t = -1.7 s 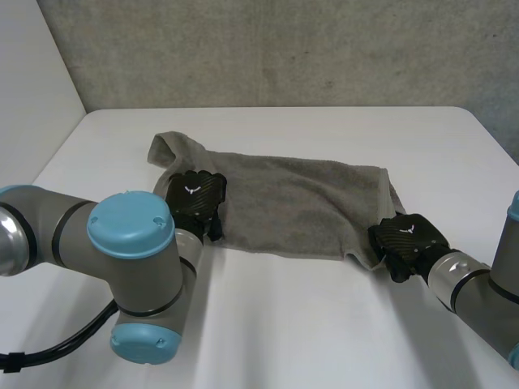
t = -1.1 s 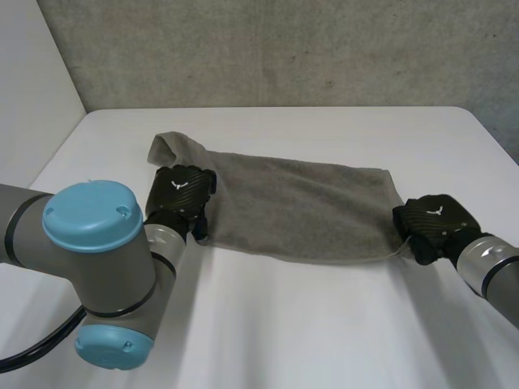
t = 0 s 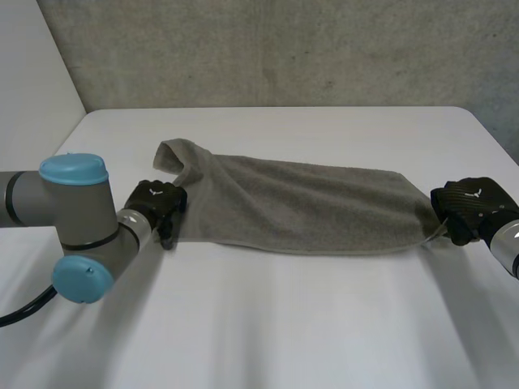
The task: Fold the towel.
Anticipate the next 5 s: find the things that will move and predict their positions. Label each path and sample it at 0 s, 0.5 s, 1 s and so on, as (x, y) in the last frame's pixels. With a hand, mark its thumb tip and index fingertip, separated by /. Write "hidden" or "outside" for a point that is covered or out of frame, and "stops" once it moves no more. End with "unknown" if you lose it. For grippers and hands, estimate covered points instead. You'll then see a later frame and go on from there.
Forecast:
gray towel: (292, 204) (293, 205) (294, 204) (309, 191) (311, 198) (290, 128) (284, 134) (289, 197) (294, 216) (289, 222) (292, 218)
left robot hand: (168, 245)/(182, 210) (169, 236)/(183, 208) (170, 226)/(185, 202) (150, 177)/(161, 153) (125, 137)/(133, 116) outside (149, 190)/(156, 169) (116, 198)/(125, 171) (100, 201)/(109, 171) (135, 189)/(142, 167) (147, 183)/(153, 154)
right robot hand: (456, 241)/(440, 219) (455, 243)/(439, 222) (454, 245)/(438, 224) (473, 197)/(457, 175) (480, 150)/(463, 130) outside (410, 199)/(392, 177) (450, 205)/(430, 182) (471, 209)/(450, 187) (432, 201)/(413, 185) (424, 180)/(405, 154)

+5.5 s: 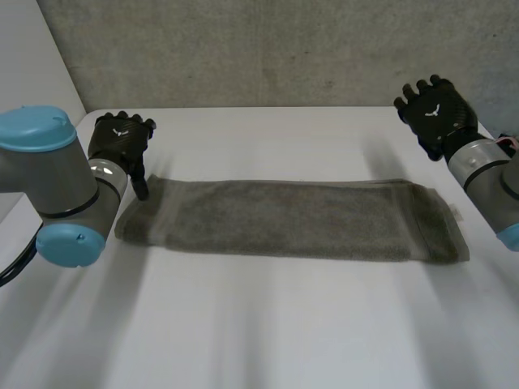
gray towel: (292, 220) (292, 220) (292, 220) (334, 224) (327, 223) (306, 227) (294, 230) (300, 228) (285, 231) (267, 235) (269, 236)
left robot hand: (144, 197)/(152, 125) (153, 219)/(163, 142) (159, 232)/(170, 152) (158, 232)/(168, 151) (158, 214)/(168, 129) (183, 207)/(198, 120) (215, 228)/(234, 146) (229, 246)/(246, 168) (200, 216)/(208, 132) (196, 207)/(200, 120) (234, 246)/(245, 165)
right robot hand: (434, 157)/(397, 102) (437, 223)/(411, 178) (443, 263)/(425, 227) (503, 243)/(493, 216) (359, 195)/(334, 165) (319, 210)/(280, 162) (348, 255)/(309, 195) (387, 248)/(361, 206) (319, 250)/(295, 218) (276, 256)/(249, 209) (318, 239)/(292, 175)

